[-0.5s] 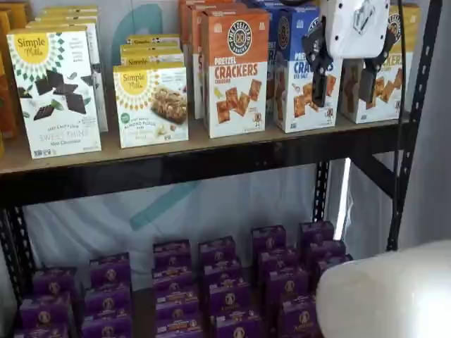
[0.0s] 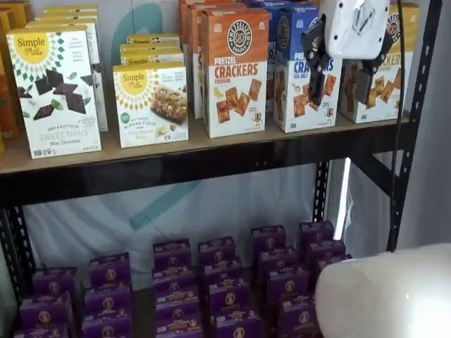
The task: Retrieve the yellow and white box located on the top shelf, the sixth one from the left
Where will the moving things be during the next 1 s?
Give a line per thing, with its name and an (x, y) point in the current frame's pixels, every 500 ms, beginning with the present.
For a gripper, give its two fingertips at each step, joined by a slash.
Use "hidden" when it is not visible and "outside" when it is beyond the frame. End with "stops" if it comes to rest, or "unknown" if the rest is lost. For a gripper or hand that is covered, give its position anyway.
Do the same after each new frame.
white gripper with black fingers: (315, 104)/(362, 103) (334, 97)/(379, 91) (349, 80)/(392, 71)

